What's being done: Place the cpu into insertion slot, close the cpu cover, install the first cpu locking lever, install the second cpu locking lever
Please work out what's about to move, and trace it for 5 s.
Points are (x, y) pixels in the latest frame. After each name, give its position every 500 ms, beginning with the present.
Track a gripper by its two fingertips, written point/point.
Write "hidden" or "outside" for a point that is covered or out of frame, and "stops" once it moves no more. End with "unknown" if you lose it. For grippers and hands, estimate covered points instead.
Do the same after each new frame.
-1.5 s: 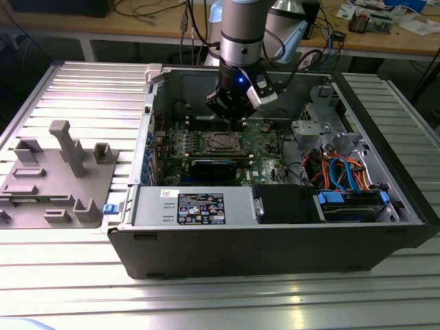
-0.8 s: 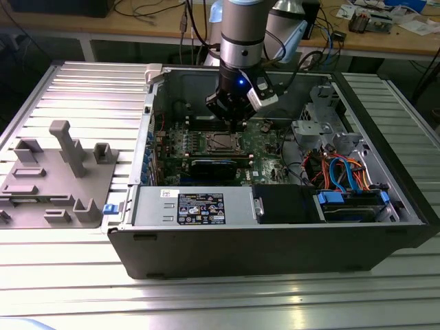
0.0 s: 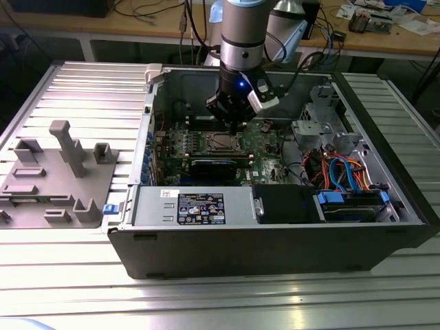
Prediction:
black robot gripper: (232, 135)/(235, 135) (232, 137)/(235, 137) (232, 138)/(235, 138) (232, 139)/(235, 139) (232, 140)/(235, 140) (232, 140)/(235, 140) (231, 140)/(235, 140) (231, 140)/(234, 140) (230, 140)/(233, 140) (228, 142)/(231, 142) (225, 143)/(229, 143)

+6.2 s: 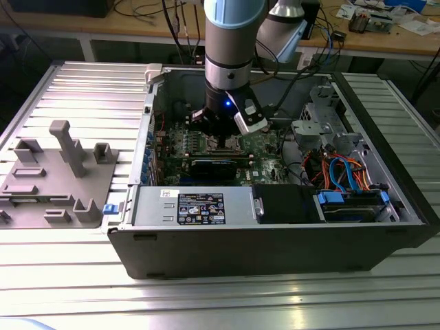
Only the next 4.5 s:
black robot gripper: (219, 147)/(223, 147) (218, 147)/(222, 147) (218, 148)/(221, 148) (217, 148)/(220, 148) (216, 149)/(219, 149) (215, 150)/(218, 150) (212, 152)/(216, 152) stops

